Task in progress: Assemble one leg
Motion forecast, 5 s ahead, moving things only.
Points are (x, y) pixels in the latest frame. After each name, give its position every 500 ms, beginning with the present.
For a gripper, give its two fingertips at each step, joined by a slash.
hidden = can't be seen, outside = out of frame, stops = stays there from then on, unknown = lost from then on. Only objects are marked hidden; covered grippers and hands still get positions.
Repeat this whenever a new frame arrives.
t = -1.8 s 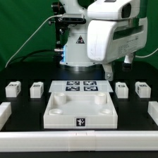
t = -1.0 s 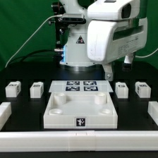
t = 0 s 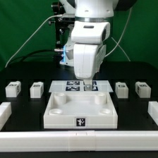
white square tabletop: (80, 109) (80, 109) (80, 109) (80, 109) (80, 109) (81, 109) (80, 108) (81, 109) (90, 111) (104, 116) (115, 120)
gripper: (90, 89)/(95, 79) (87, 88)/(92, 79) (85, 92)/(85, 82) (83, 99)/(82, 89) (82, 103)/(81, 92) (82, 100)/(82, 95) (82, 98)/(82, 97) (82, 98)/(82, 97) (91, 101)/(91, 99) (102, 104)/(102, 103) (111, 108)/(110, 106)

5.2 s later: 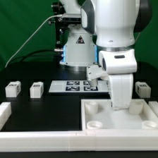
white square tabletop: (118, 121) (121, 121) stops
gripper: (114, 108)/(114, 107) (118, 107)/(117, 106) (119, 110)/(117, 103) (118, 103)/(116, 92) (116, 100)/(116, 91) (115, 101)/(116, 91) (111, 98)/(127, 92) (120, 94)/(142, 89) (137, 93)/outside (136, 92)/outside (138, 90)/outside

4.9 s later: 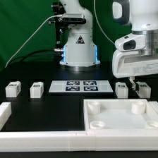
white table leg: (143, 90) (143, 90) (143, 90) (143, 90) (143, 90) (143, 90) (143, 90) (143, 90) (142, 89) (142, 85) (140, 74)
gripper: (139, 90)/outside (135, 88)/(157, 86) (136, 89)/outside (133, 88)/(155, 87) (135, 90)/(156, 89) (134, 91)/(154, 90) (132, 90)/(153, 89) (132, 90)/(152, 89) (137, 90)/(146, 89) (137, 86)/(146, 86) (135, 74)/(145, 73)

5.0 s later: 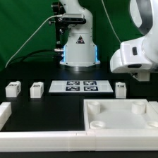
white table leg: (140, 74) (143, 74) (142, 74) (139, 74) (137, 73) (135, 74) (133, 75) (128, 78) (135, 83) (139, 86) (141, 87)
gripper: (135, 74)/(145, 73) (137, 75)/(146, 74) (136, 77)/(145, 76) (133, 75)/(144, 74) (128, 74)/(139, 73) (129, 77)/(140, 75) (125, 77)/(137, 76) (121, 80)/(133, 79) (128, 85)/(139, 83) (131, 88)/(143, 86) (134, 88)/(146, 86)

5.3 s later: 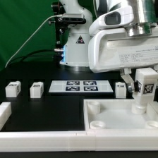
white table leg: (144, 89) (144, 92) (151, 97) (154, 100) (153, 102) (153, 102) (154, 103) (155, 106) (155, 107) stops
gripper: (137, 91)/(149, 89) (136, 94)/(149, 92) (144, 100)/(156, 98) (148, 103)/outside (145, 104)/(157, 102) (146, 105)/outside (147, 105)/outside (148, 107)/outside (147, 110)/outside (147, 110)/outside (139, 111)/outside

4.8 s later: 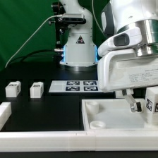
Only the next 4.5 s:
gripper: (141, 111)/outside (139, 109)/outside (138, 100)/outside (140, 100)/outside (140, 102)/outside (140, 104)/outside (147, 102)/outside (147, 100)/outside (149, 99)/outside (151, 97)/outside

